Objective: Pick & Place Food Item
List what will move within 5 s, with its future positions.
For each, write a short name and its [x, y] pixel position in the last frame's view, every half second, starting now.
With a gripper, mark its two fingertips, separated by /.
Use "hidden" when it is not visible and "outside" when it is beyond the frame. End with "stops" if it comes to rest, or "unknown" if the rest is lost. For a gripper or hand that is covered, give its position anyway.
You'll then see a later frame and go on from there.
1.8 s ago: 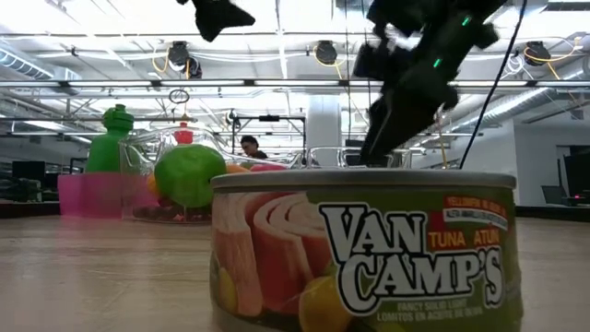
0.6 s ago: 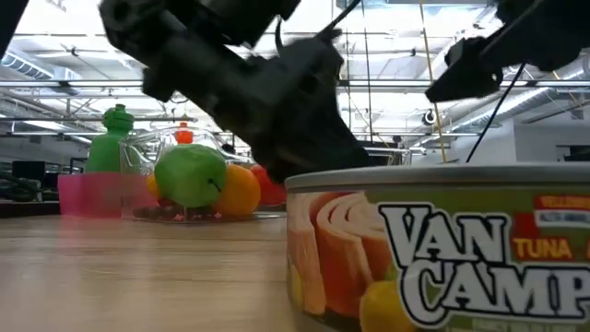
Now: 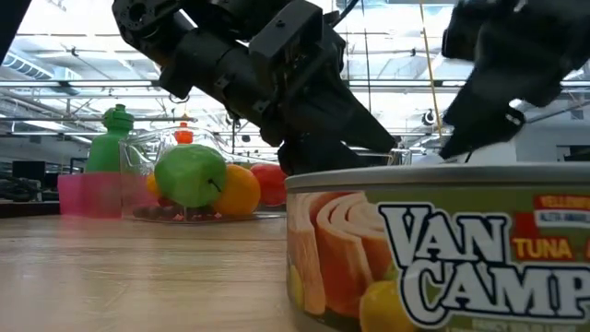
small can with gold pull-tab lid: hidden hidden hidden hidden hidden [464, 186] [445, 186] [445, 186] [445, 186] [444, 187] [440, 188]
robot's left gripper: [376, 177]/[391, 147] [377, 177]/[392, 146] [376, 178]/[391, 148] [374, 180]/[390, 150] [374, 180]/[390, 150] [371, 185]/[386, 156] [369, 187]/[384, 159] [388, 155]/[408, 120] [386, 158]/[406, 126] [384, 161]/[404, 131] [379, 168]/[399, 140]
robot's right gripper: [444, 126]/[440, 152] [462, 181]/[469, 193] [457, 181]/[465, 193] [453, 168]/[462, 187] [454, 188]/[465, 200] [482, 210]/[497, 210] [472, 171]/[474, 175] [487, 132]/[468, 155] [523, 124]/[482, 169] [515, 134]/[453, 167] [445, 63]/[404, 84]

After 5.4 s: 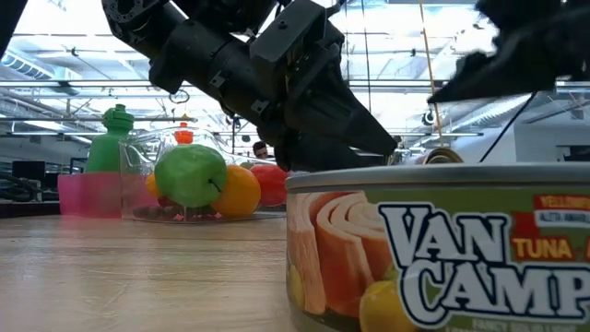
small can with gold pull-tab lid: [437, 188] [422, 187] [420, 187] [421, 173] [421, 129] [410, 114] [353, 85] [323, 151] [312, 170] stops
robot's left gripper: [375, 174]/[394, 149] [370, 180]/[389, 159] [369, 185]/[385, 164] [370, 165]/[393, 153] [378, 139]/[402, 124] [386, 109]/[410, 86] [314, 6]/outside [296, 43]/[310, 29] [292, 54]/[306, 42] stops
robot's right gripper: [446, 95]/[426, 98] [444, 162]/[423, 163] [430, 174]/[394, 176] [412, 164]/[399, 169] [414, 100]/[398, 110] [399, 97]/[389, 105] [345, 72]/[347, 78] [316, 135]/[323, 143] [309, 156]/[316, 163] [303, 142]/[317, 156] [317, 127]/[332, 135]

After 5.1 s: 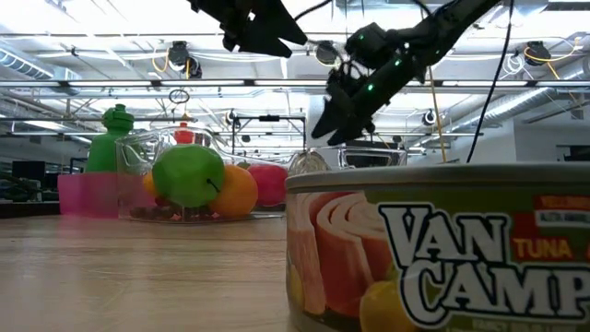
robot's right gripper: [317, 133]/[331, 139] [323, 152]/[336, 155] [325, 156]/[331, 153] [322, 173]/[322, 168] [322, 152]/[327, 156] [317, 162]/[324, 171] [313, 165]/[326, 176] [320, 157]/[333, 164] [323, 156]/[323, 156] [308, 134]/[312, 141] [324, 51]/[313, 81]

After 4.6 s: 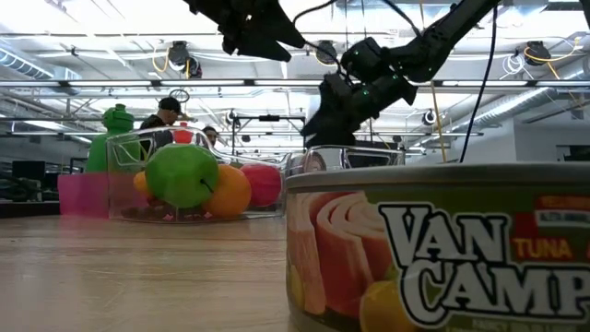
Van Camp's tuna can: [466, 267] [466, 267] [466, 267] [454, 263] [424, 236] [390, 204] [373, 185] [381, 186] [386, 187] [374, 188] [354, 188]
robot's left gripper: [291, 58]/[305, 45] [292, 65]/[303, 47] [334, 126]/[311, 82] [367, 200]/[361, 181] [353, 206]/[372, 202] [337, 219]/[359, 214] [318, 234]/[337, 237] [324, 227]/[346, 227] [325, 226]/[349, 224] stops
robot's right gripper: [305, 130]/[309, 140] [338, 23]/[321, 57] outside outside outside [526, 2]/[464, 44] [460, 112]/[419, 105] [413, 84]/[404, 110] [421, 125]/[421, 150] [391, 158]/[393, 181] [399, 157]/[392, 167]

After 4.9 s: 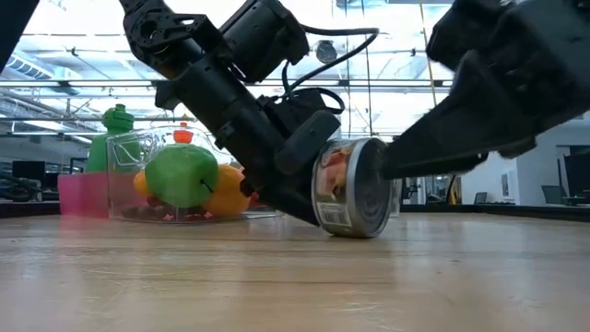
Van Camp's tuna can: [353, 188] [356, 187] [375, 182] [385, 184] [375, 184] [374, 184] [374, 184] [374, 184] [372, 165] [342, 103] [342, 150]
robot's left gripper: [323, 221]/[351, 219] [328, 226]/[349, 225] [341, 228]/[355, 219] [345, 222]/[361, 212] [338, 211]/[361, 193] [349, 82]/[361, 34] [343, 52]/outside [343, 53]/outside [342, 54]/outside outside [301, 14]/outside
robot's right gripper: [389, 160]/[387, 172] [400, 141]/[391, 136] [381, 142]/[354, 141] [410, 136]/[371, 143] [433, 136]/[386, 144] [408, 132]/[367, 134] [415, 119]/[360, 120] [411, 147]/[349, 140] [403, 161]/[371, 158] [338, 77]/[333, 67] [344, 149]/[340, 139]

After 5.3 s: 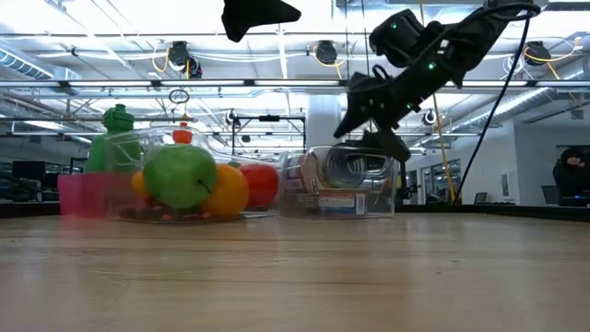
robot's left gripper: [301, 16]/outside [298, 16]/outside outside [169, 62]/[153, 32] [157, 83]/[142, 59] [156, 95]/[150, 76] stops
robot's right gripper: [345, 156]/[337, 137] [338, 139]/[337, 120] [386, 15]/[397, 17] [451, 26]/[433, 54] [483, 31]/[459, 56] [480, 70]/[457, 88] stops

